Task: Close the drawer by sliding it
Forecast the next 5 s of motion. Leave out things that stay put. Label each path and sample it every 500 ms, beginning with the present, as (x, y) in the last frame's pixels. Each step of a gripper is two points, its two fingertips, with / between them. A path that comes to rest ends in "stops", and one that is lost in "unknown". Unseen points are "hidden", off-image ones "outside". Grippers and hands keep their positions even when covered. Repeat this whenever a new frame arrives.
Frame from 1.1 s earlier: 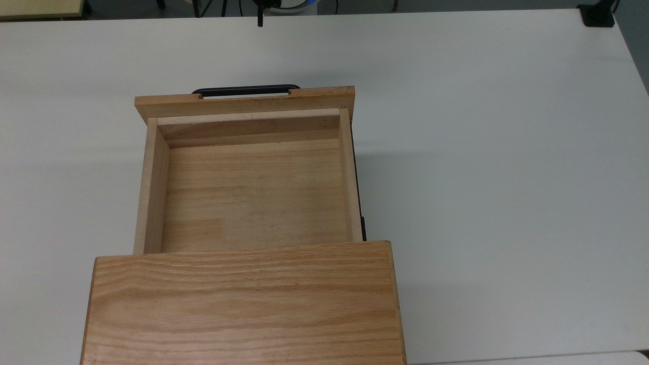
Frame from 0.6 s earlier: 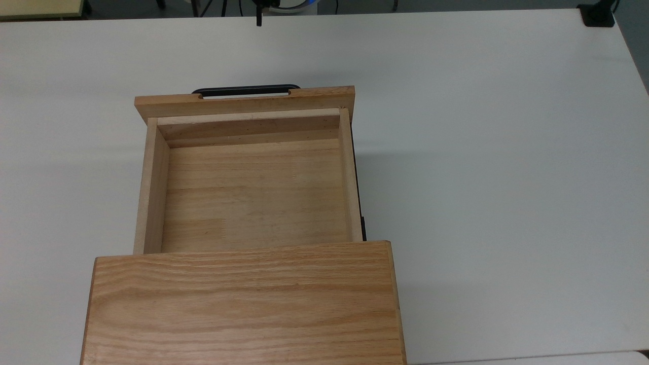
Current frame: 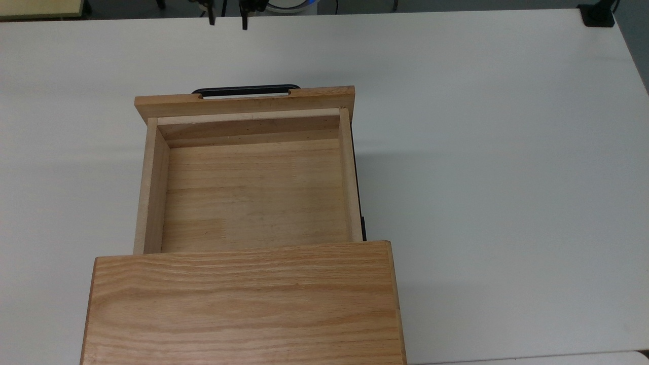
wooden drawer with black handle: (250, 184) (250, 184) (250, 191) (249, 199) (249, 199) (249, 199) (249, 199) (249, 199) (249, 230) (247, 286) (246, 328)
black two-finger gripper: (212, 24)/(244, 28) (238, 43)/(246, 44) (248, 76)/(253, 77) (250, 96)/(256, 97) (250, 96)/(256, 97) (250, 97)/(256, 98) (239, 97)/(244, 98) (241, 103)/(246, 104) (241, 137)/(246, 138) (239, 187)/(244, 188) (243, 222)/(248, 223)

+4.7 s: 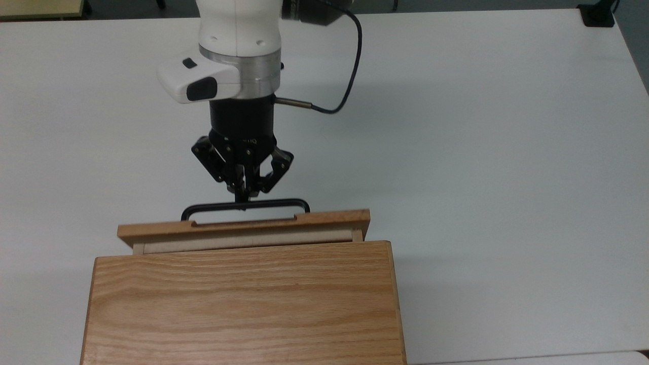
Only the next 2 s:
wooden drawer with black handle: (246, 312) (245, 341) stops
black two-finger gripper: (239, 209)/(244, 210) (245, 234)/(251, 235) (239, 224)/(246, 226) (221, 159)/(241, 164) (198, 73)/(251, 85)

